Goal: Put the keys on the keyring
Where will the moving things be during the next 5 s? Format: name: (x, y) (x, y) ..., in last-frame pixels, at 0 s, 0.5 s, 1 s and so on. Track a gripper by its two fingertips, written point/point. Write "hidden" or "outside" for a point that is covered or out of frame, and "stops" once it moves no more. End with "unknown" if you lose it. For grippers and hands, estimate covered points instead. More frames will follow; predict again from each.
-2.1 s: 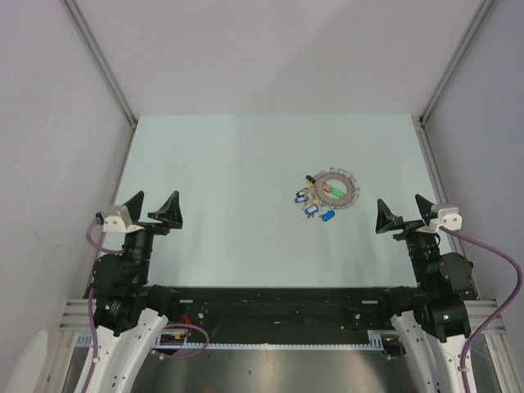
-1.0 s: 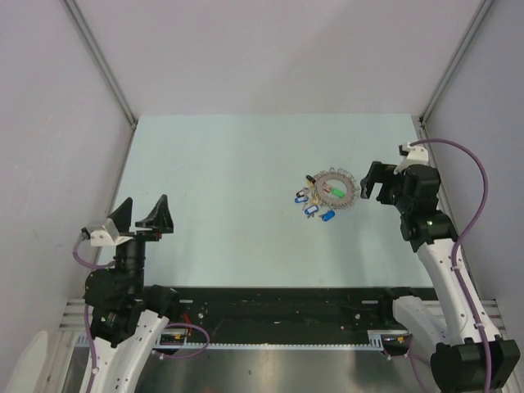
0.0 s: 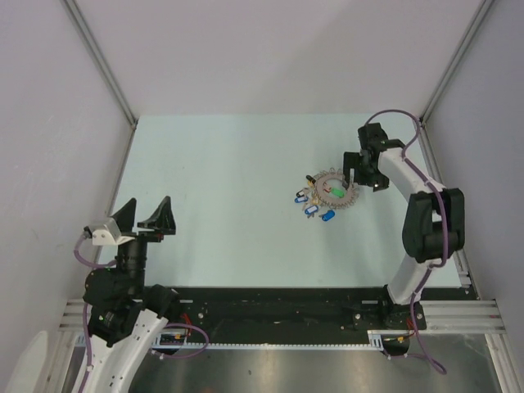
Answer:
large metal keyring disc with tagged keys: (335, 189) (335, 189) (335, 189) (335, 189) (335, 189) (329, 182) (302, 182) (271, 198) (261, 212) (262, 205) (260, 202)
robot's left gripper: (135, 197)/(167, 195) (140, 196)/(172, 194) (142, 196)/(174, 195) (143, 196)/(175, 195) (143, 196)/(175, 195) (145, 195)/(177, 195) (146, 195)/(177, 195) (148, 195)/(179, 195) (150, 194)/(182, 194) stops
robot's right gripper: (348, 188)/(374, 190) (348, 190)/(364, 192) (350, 191)/(364, 193) (347, 186)/(362, 188) (349, 190)/(359, 191) (348, 189)/(358, 189) (323, 169)/(334, 168) (276, 196)/(286, 192) (275, 203)/(285, 200) (276, 198)/(285, 195) (278, 193)/(291, 190)

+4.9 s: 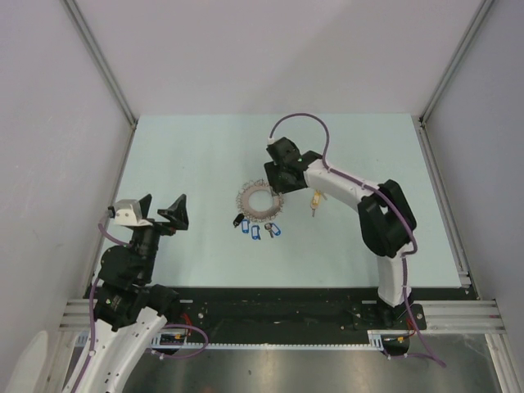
large metal keyring disc with tagged keys: (260, 202) (260, 202) (260, 202) (260, 202) (260, 202) (260, 202) (260, 201) (261, 199) (272, 183) (282, 186) (277, 176)
robot's left gripper: (152, 194)/(183, 194) (152, 194)/(184, 194) (152, 194)/(184, 194) (152, 194)/(184, 194) (152, 194)/(184, 194) (153, 194)/(185, 194) (153, 194)/(185, 194) (155, 193)/(187, 194) (176, 178)/(207, 189) (212, 162)/(236, 185) (231, 159)/(249, 185)
robot's right gripper: (276, 192)/(290, 189) (279, 208)/(285, 207) (274, 210)/(278, 210) (277, 210)/(281, 210) (278, 209)/(280, 209) (279, 209)/(281, 209) (278, 208)/(278, 208) (277, 200)/(277, 200) (275, 165)/(275, 165) (279, 171)/(279, 171) (287, 152)/(287, 152)

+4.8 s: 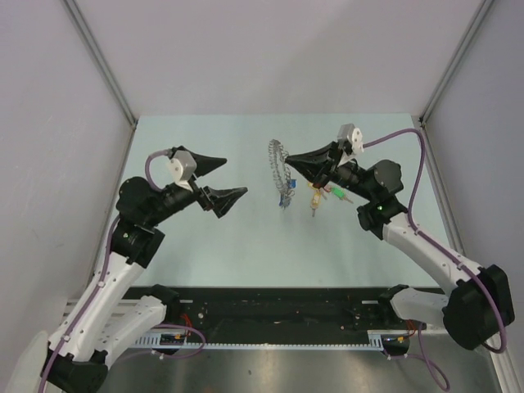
large metal keyring disc with tagged keys: (281, 172) (270, 183) (265, 194) (266, 198) (266, 201) (265, 204) (261, 206) (257, 208) (256, 206) (253, 205) (254, 210)
robot's left gripper: (227, 161)/(246, 187) (242, 156)/(257, 182) (262, 171)/(266, 187) (263, 182)/(264, 189) (264, 187)/(264, 191) (263, 191)/(263, 191) (258, 195)/(258, 195) (257, 197)/(257, 197) (259, 200)/(259, 200) (249, 189)/(249, 189) (253, 195)/(253, 195)
robot's right gripper: (286, 157)/(286, 157) (280, 159)/(280, 159) (267, 177)/(267, 177) (266, 180)/(266, 180) (264, 182)/(264, 182) (267, 184)/(268, 178) (275, 183)/(281, 169) (265, 191)/(271, 177) (269, 173)/(278, 162) (277, 179)/(287, 169) (271, 187)/(280, 176)

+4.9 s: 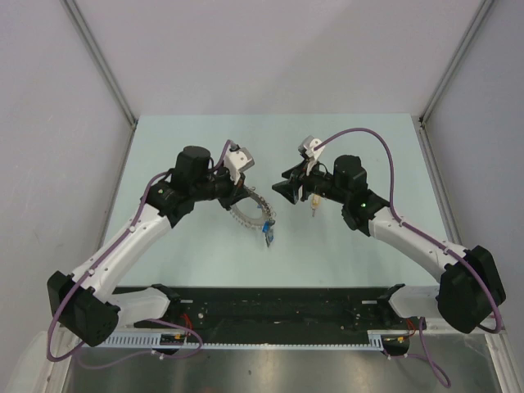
large metal keyring disc with tagged keys: (252, 210) (260, 214) (266, 217) (261, 218) (257, 223) (253, 228) (253, 227) (253, 226) (253, 225) (257, 228) (261, 232)
robot's left gripper: (251, 193)/(251, 193) (257, 198)/(257, 198) (261, 203)/(261, 203) (259, 203)/(259, 203) (253, 205)/(253, 205) (249, 216)/(249, 216) (247, 219)/(247, 219) (247, 218)/(247, 218) (248, 219)/(248, 219) (253, 222)/(253, 222) (259, 227)/(259, 227)
robot's right gripper: (273, 186)/(281, 174) (265, 193)/(272, 180) (260, 190)/(267, 178) (278, 179)/(287, 169) (285, 193)/(293, 182) (295, 201)/(307, 191) (301, 201)/(314, 196) (304, 207)/(318, 205) (298, 206)/(305, 204) (272, 203)/(276, 194) (264, 222)/(265, 211)

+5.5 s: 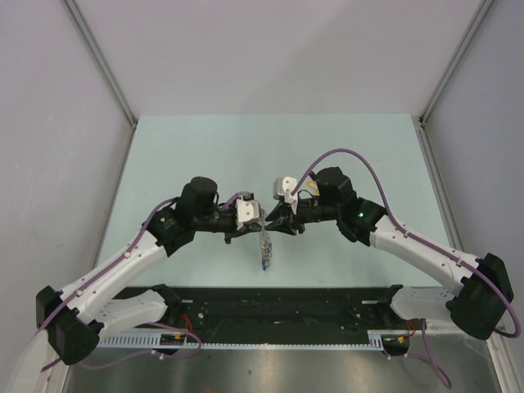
large metal keyring disc with tagged keys: (264, 236) (265, 236) (265, 236) (266, 229) (265, 226) (264, 224) (264, 226) (264, 228) (264, 228) (259, 218) (255, 209)
robot's left gripper: (261, 228)/(261, 228) (262, 228)/(262, 228) (262, 229)/(262, 229) (255, 201)/(257, 215) (259, 205)/(260, 217) (261, 213)/(261, 217) (262, 215)/(262, 220) (262, 216)/(262, 219) (262, 218)/(262, 218) (259, 211)/(259, 211) (253, 196)/(253, 196)
robot's right gripper: (265, 227)/(265, 220) (265, 227)/(265, 223) (264, 226)/(264, 226) (269, 213)/(269, 213) (268, 210)/(268, 210) (264, 213)/(264, 213) (263, 214)/(263, 214) (264, 215)/(264, 215) (263, 217)/(263, 217) (278, 201)/(291, 177) (300, 194)/(321, 186)

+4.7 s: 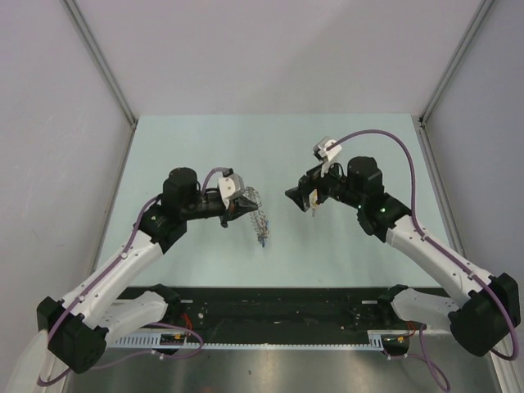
large metal keyring disc with tagged keys: (257, 214) (250, 207) (236, 203) stops
key with yellow tag: (315, 203) (315, 203) (315, 203) (314, 206) (310, 219) (310, 223) stops
robot's left gripper: (258, 207)/(258, 207) (248, 191)/(248, 191) (234, 188)/(234, 188) (232, 190)/(232, 190) stops
robot's right gripper: (287, 192)/(306, 173) (307, 201)/(325, 197) (308, 199)/(318, 197) (312, 202)/(317, 201) (307, 220)/(310, 219) (309, 220)/(313, 219) (304, 223)/(307, 220) (308, 225)/(310, 223) (309, 226)/(312, 223) stops

